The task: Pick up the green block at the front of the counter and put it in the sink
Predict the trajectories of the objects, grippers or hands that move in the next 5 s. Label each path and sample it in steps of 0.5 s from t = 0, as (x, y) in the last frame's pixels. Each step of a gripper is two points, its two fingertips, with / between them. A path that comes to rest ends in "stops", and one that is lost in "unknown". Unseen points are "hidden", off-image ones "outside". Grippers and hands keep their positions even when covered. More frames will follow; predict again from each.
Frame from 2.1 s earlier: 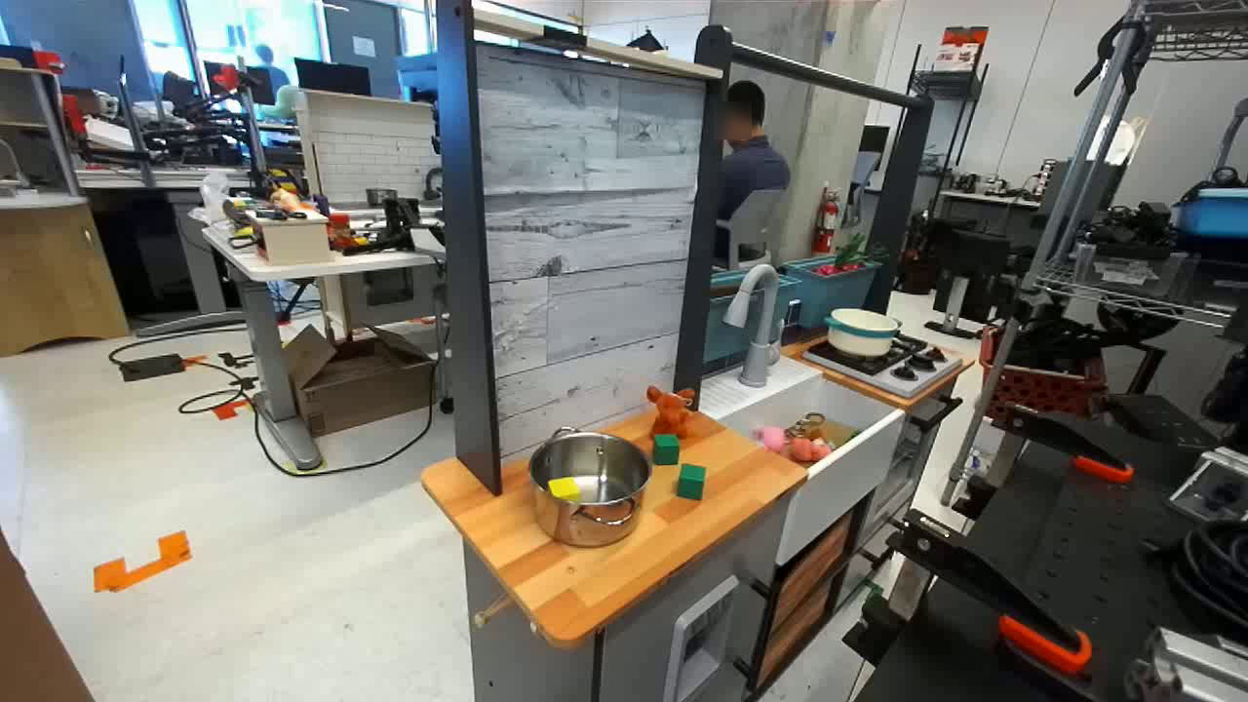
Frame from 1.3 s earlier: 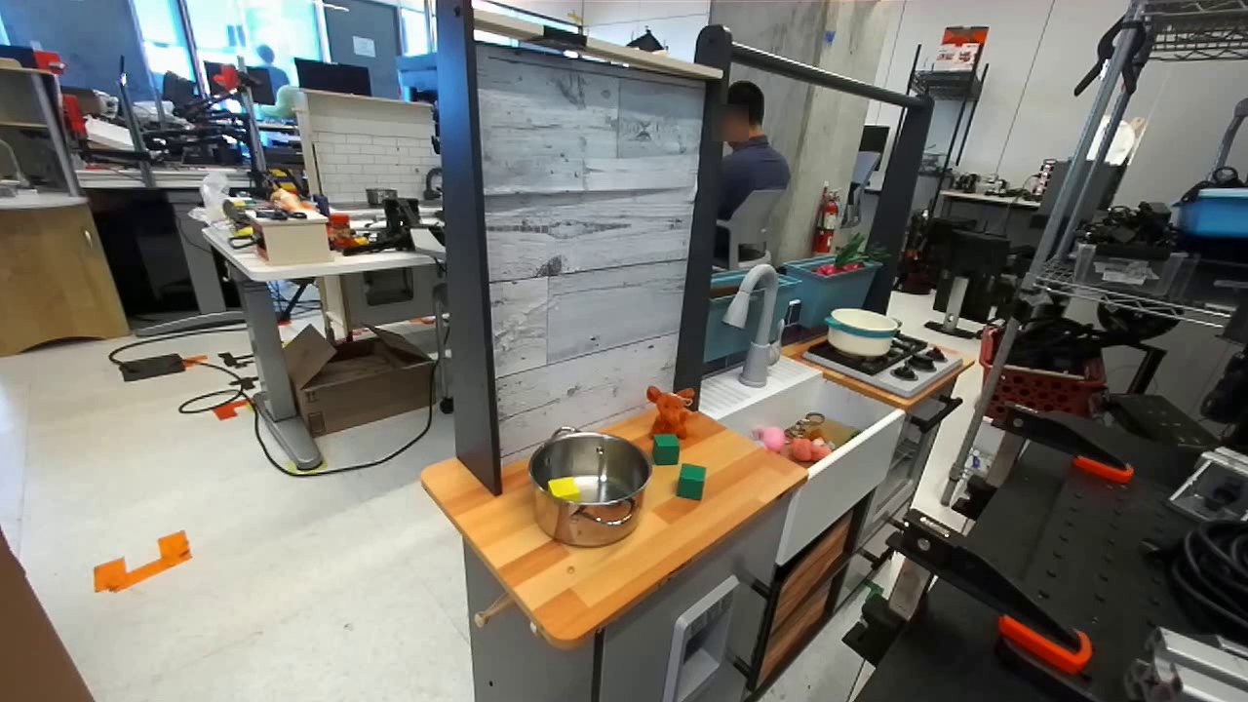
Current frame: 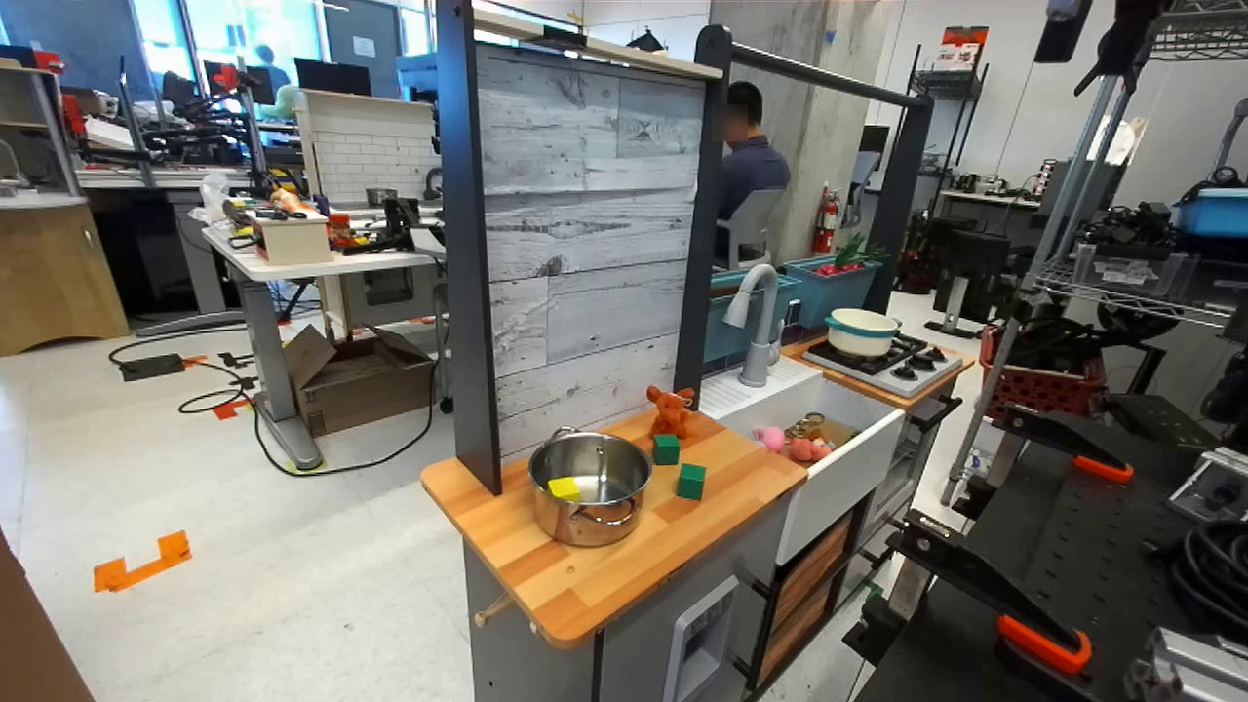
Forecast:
gripper: (1110, 75)/(1054, 64) (1035, 90)/(969, 80) (978, 65)/(902, 57) (979, 143)/(899, 149) (987, 184)/(913, 201) (965, 204)/(896, 235) (990, 248)/(923, 279) (997, 254)/(931, 283) (970, 293)/(911, 322) (854, 374)/(805, 408) (794, 392)/(759, 437)

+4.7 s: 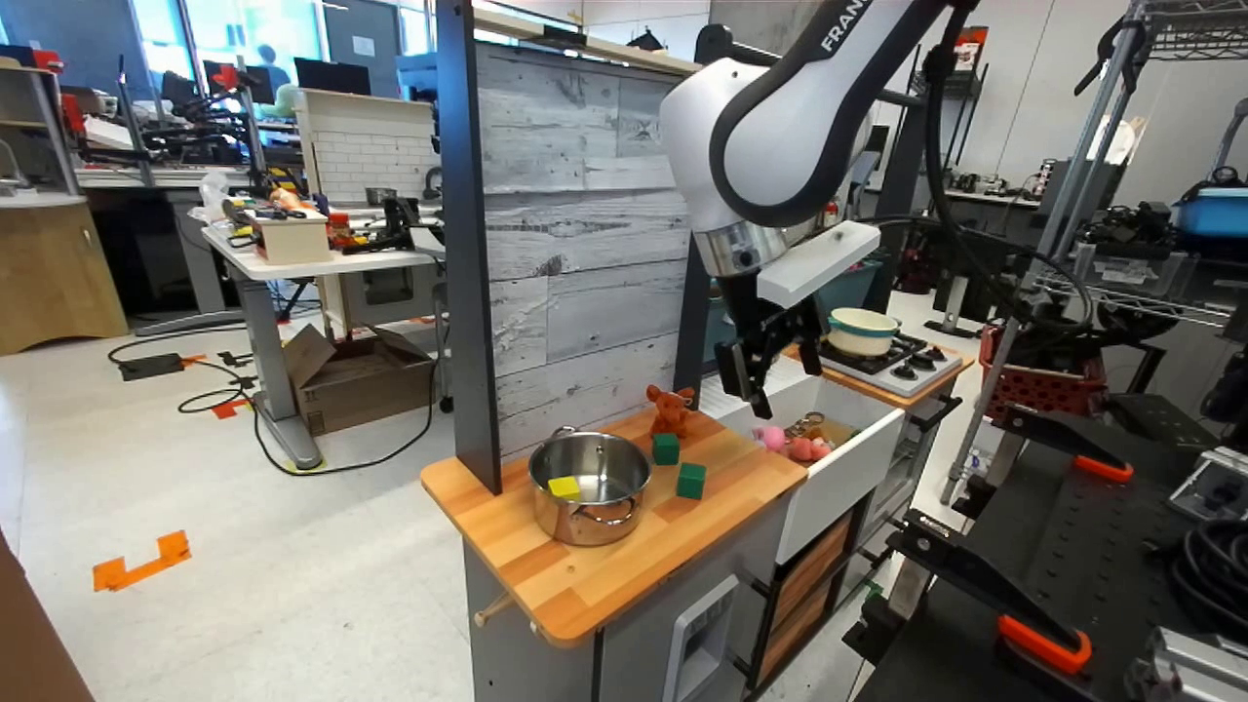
gripper: (810, 376)/(764, 416) (803, 414)/(782, 462) (822, 430)/(819, 479) (821, 429)/(817, 478) (821, 429)/(817, 478) (792, 429)/(782, 477) (744, 402)/(729, 447) (762, 442)/(771, 487) (741, 429)/(741, 474) (716, 435)/(717, 483) (719, 457)/(718, 507)

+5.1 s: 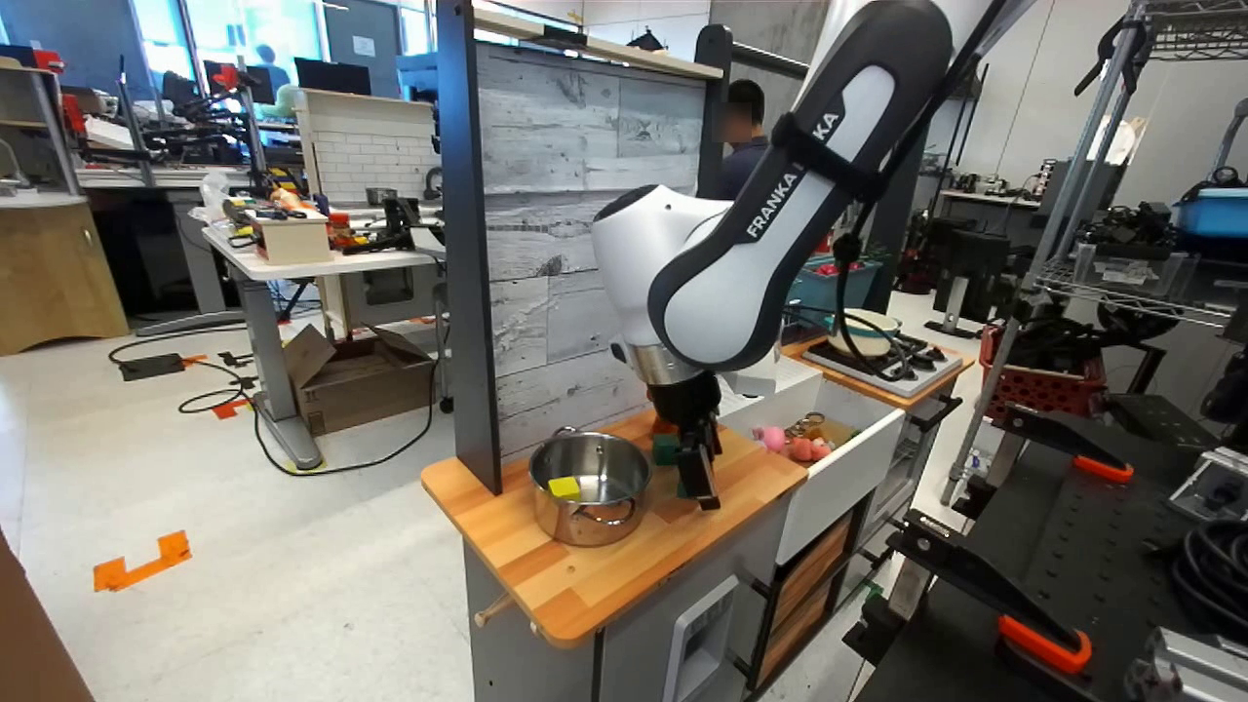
green block: (690, 482) (692, 480) (695, 475) (707, 462) (753, 432) (773, 411) (818, 374) (847, 345) (813, 345) (789, 357) (773, 377)
gripper: (715, 455)/(712, 505) (694, 450)/(689, 498) (703, 472)/(701, 493) (713, 458)/(711, 477) (762, 432)/(757, 448) (778, 413)/(771, 427) (835, 369)/(823, 382) (863, 345)/(847, 356) (819, 337)/(799, 344) (821, 372)/(801, 381) (803, 369)/(784, 377)

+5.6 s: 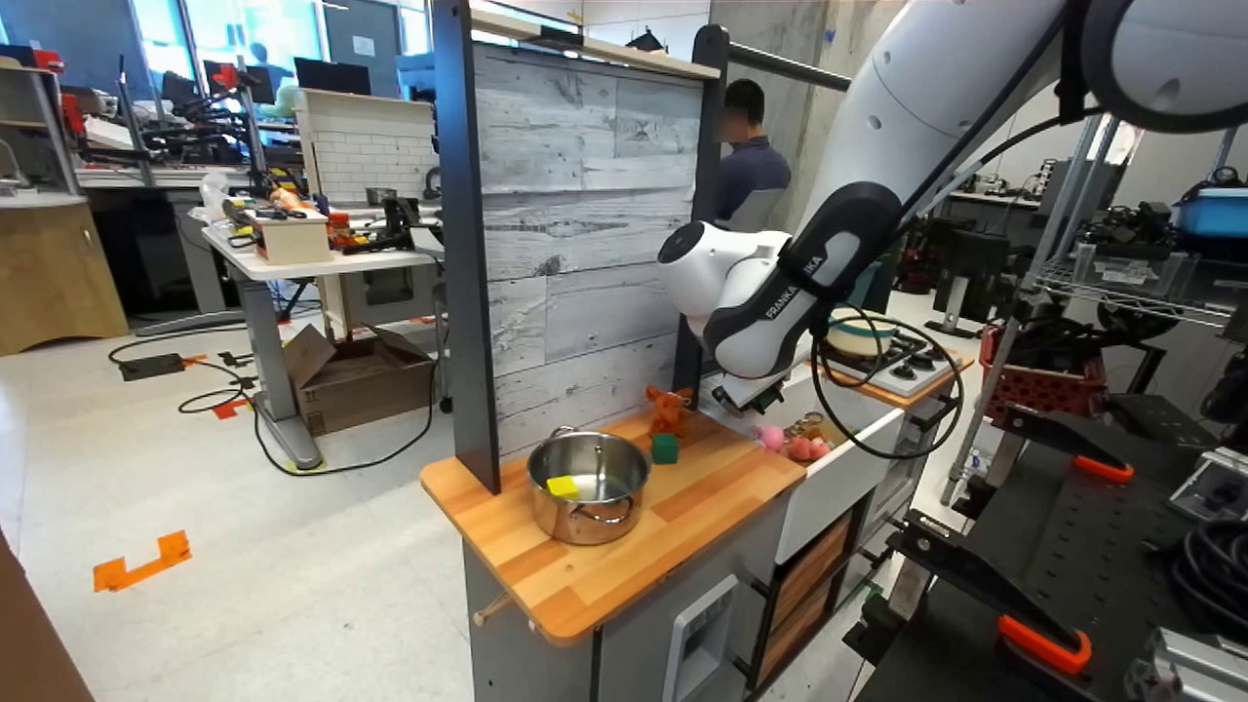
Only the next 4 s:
green block: (753, 402) (756, 400) (769, 404) (783, 409) (793, 427) (803, 446) (811, 462) stops
gripper: (778, 399)/(762, 411) (781, 395)/(770, 410) (780, 398)/(776, 415) (779, 394)/(780, 411) (818, 426)/(822, 444) (831, 412)/(837, 448) stops

